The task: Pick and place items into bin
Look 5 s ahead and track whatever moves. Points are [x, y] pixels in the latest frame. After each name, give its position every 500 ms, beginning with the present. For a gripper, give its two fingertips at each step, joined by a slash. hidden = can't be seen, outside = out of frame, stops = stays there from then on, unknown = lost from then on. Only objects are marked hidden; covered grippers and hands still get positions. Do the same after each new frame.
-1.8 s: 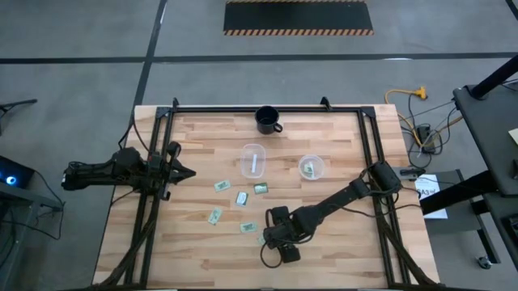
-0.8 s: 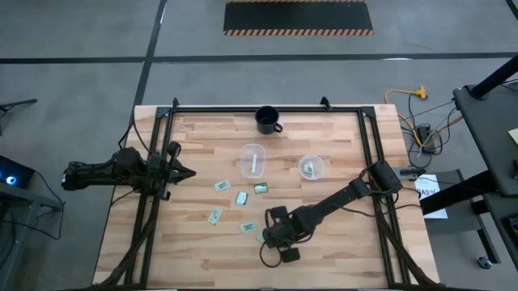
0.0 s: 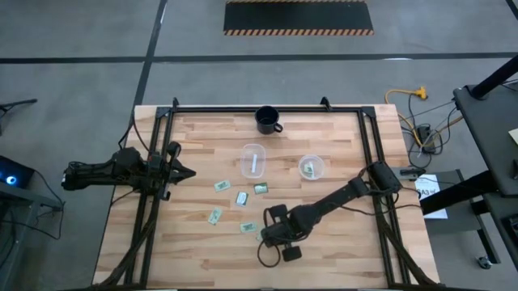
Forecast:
green packet: hidden hidden hidden [286, 184] [303, 169] [308, 167] stops
robot's right gripper: [278, 236]/[278, 236] [273, 220]/[273, 220] [270, 206]/[270, 206] [284, 183]/[284, 183] [302, 170]/[302, 170] [307, 166]/[307, 166] [309, 166]/[309, 166] [308, 168]/[311, 165] [307, 170]/[313, 164] stops

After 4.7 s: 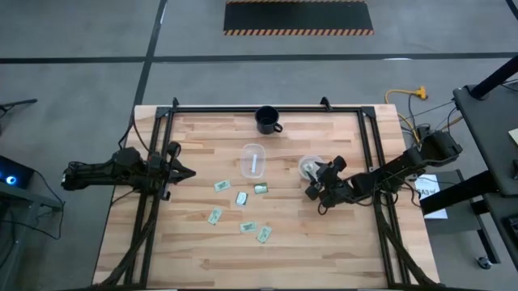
robot's right gripper: [306, 171]/[314, 163] [301, 173]/[308, 165] [286, 192]/[289, 181] [271, 216]/[270, 205] [272, 233]/[267, 221] [269, 235]/[263, 224] [272, 238]/[265, 228] stops

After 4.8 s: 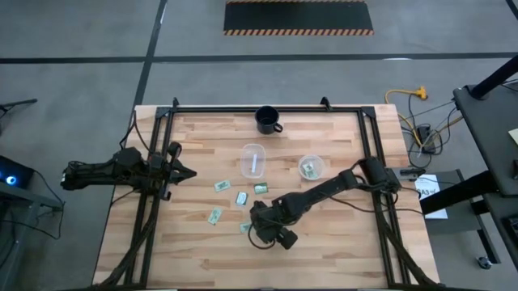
green packet: hidden hidden hidden hidden hidden hidden hidden hidden [288, 171] [302, 165] [308, 164]
robot's right gripper: [270, 238]/[262, 229] [267, 234]/[261, 228] [268, 236]/[262, 230] [264, 239]/[259, 234] [262, 235]/[262, 235] [260, 227]/[260, 227] [262, 215]/[262, 215] [273, 193]/[273, 193] [288, 173]/[288, 173] [306, 164]/[306, 164] [310, 164]/[310, 164]

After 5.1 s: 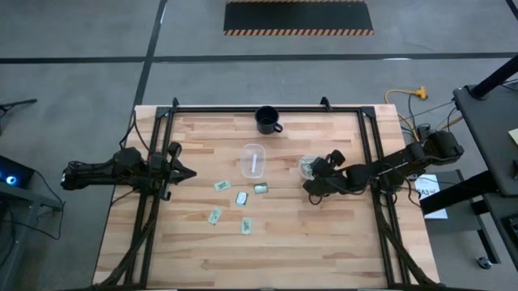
robot's right gripper: [310, 164]/[310, 164] [310, 168]/[310, 167] [309, 169]/[311, 166] [304, 169]/[307, 164] [294, 175]/[299, 164] [291, 176]/[298, 162] [288, 180]/[296, 163] [273, 197]/[274, 178] [263, 205]/[261, 185] [262, 204]/[261, 185] [269, 204]/[265, 186]

